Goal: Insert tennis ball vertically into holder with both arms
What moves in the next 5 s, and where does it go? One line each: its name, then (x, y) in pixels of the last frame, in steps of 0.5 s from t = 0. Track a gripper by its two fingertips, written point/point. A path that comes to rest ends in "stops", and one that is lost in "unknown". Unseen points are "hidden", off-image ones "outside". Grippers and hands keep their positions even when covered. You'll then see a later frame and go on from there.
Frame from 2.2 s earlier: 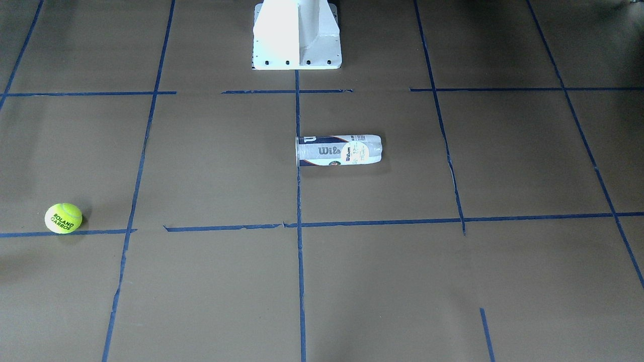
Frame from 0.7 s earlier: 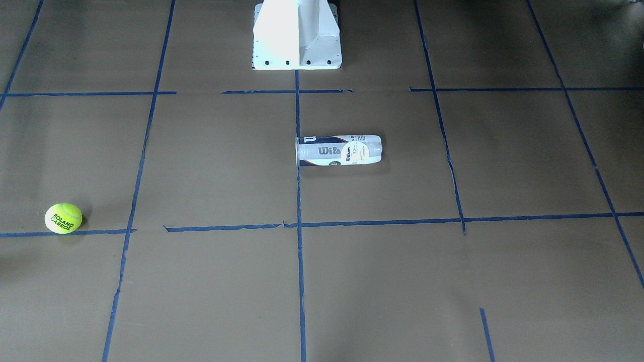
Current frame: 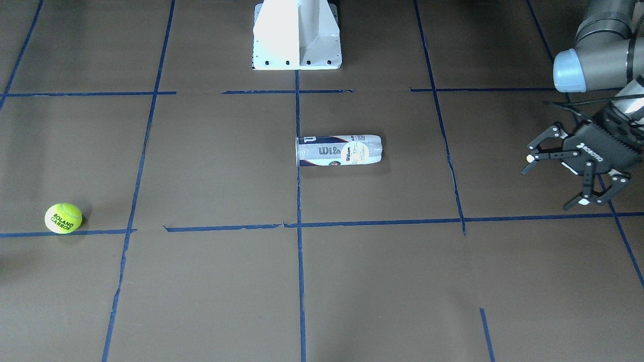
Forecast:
robot's left gripper: (573, 207)/(532, 176) (447, 192)/(420, 156) (351, 168)/(335, 137) (319, 153)/(309, 124) (310, 145)/(305, 119) (303, 152)/(299, 126) (304, 159)/(299, 133) (308, 166)/(303, 140) (310, 167)/(306, 142) (312, 169)/(307, 145) (307, 168)/(303, 148)

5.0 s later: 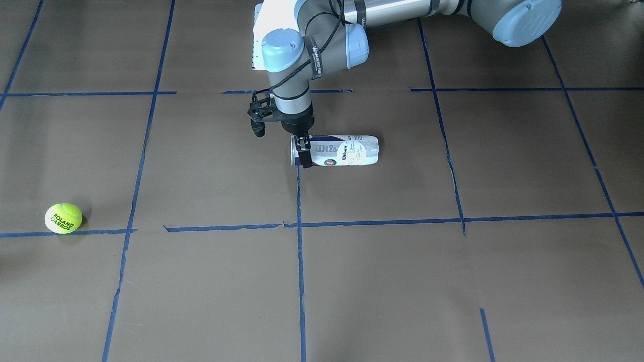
Wilson tennis ball can: (335, 151) (304, 139) (274, 127) (258, 122) (274, 133) (283, 141) (291, 149) (297, 154) stops
robot's left gripper: (306, 168)/(302, 148) (282, 161)/(275, 138) (236, 144)/(224, 117) (237, 125)/(222, 93) (265, 139)/(249, 107) (284, 156)/(268, 128) (292, 163)/(275, 134) (295, 165)/(276, 134) (299, 167)/(280, 136) (304, 168)/(285, 139) (304, 169)/(285, 139)
robot's right gripper: outside outside outside outside outside outside outside outside outside (16, 195)/outside (65, 215)/(23, 233)

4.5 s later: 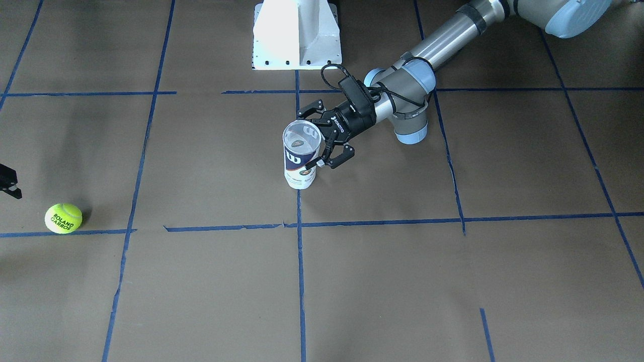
yellow tennis ball: (63, 218) (63, 218) (63, 218) (74, 212) (109, 193) (143, 174) (182, 155) (232, 137) (282, 119) (289, 122) (294, 124)
robot's right gripper: (19, 196)/outside (66, 215)/(24, 234) (82, 215)/(42, 233) (83, 218)/(55, 230) (92, 215)/(64, 226) (138, 190)/(106, 199) (216, 152)/(182, 156) (277, 121)/(243, 123) (302, 125)/(269, 125) (308, 128)/(277, 128) (309, 131)/(278, 129)

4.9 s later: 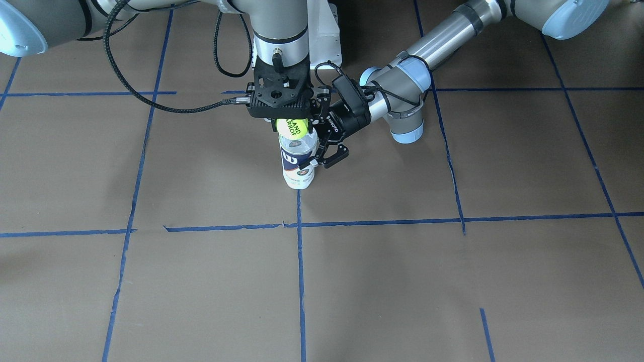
robot's right gripper: (309, 130)/(277, 129) (310, 134)/(279, 133) (314, 140)/(281, 138) (321, 136)/(276, 134) (289, 146)/(240, 147) (155, 192)/(97, 202) outside outside outside outside outside

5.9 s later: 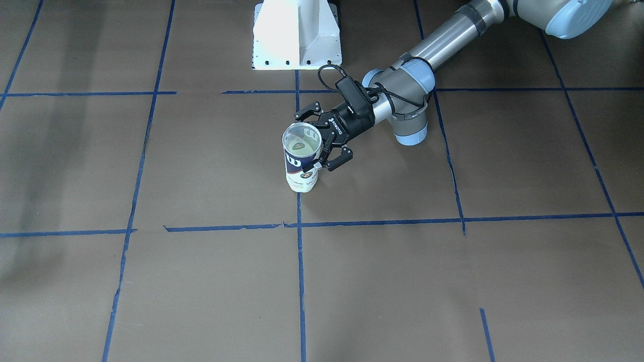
yellow tennis ball: hidden hidden (93, 220) (181, 169) (250, 134) (278, 131) (297, 133) (299, 143) (300, 154) stops
robot's left gripper: (301, 171)/(283, 143) (300, 171)/(282, 142) (299, 170)/(281, 142) (299, 171)/(281, 142) (299, 170)/(281, 142) (299, 170)/(281, 142) (299, 171)/(282, 142) (300, 171)/(282, 142) (300, 171)/(282, 142) (299, 167)/(279, 134) (299, 159)/(277, 124)
robot's right gripper: outside (14, 263)/outside (123, 208)/(88, 216) (227, 150)/(194, 154) (271, 128)/(237, 131) (307, 129)/(273, 131) (316, 127)/(284, 128) (321, 125)/(282, 126) (323, 121)/(278, 124) (290, 127)/(243, 133) (227, 146)/(176, 156)

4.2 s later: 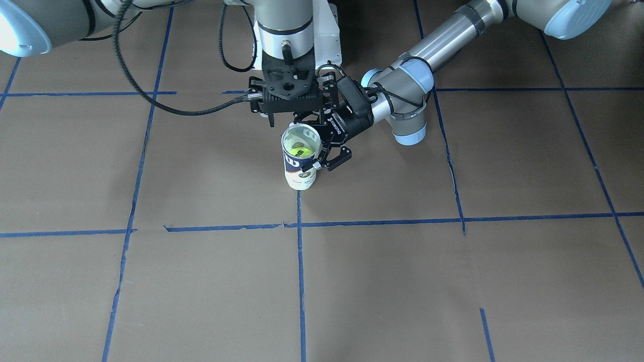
robot's left gripper: (300, 171)/(281, 141) (298, 161)/(276, 127) (304, 166)/(279, 130) (349, 206)/(313, 174) (444, 253)/(399, 225) (559, 289)/(504, 257) (627, 274)/(569, 247) outside/(612, 208) outside outside outside
robot's right gripper: (316, 121)/(270, 125) (271, 133)/(223, 140) (184, 156)/(130, 168) (35, 174)/outside outside outside outside outside outside outside outside

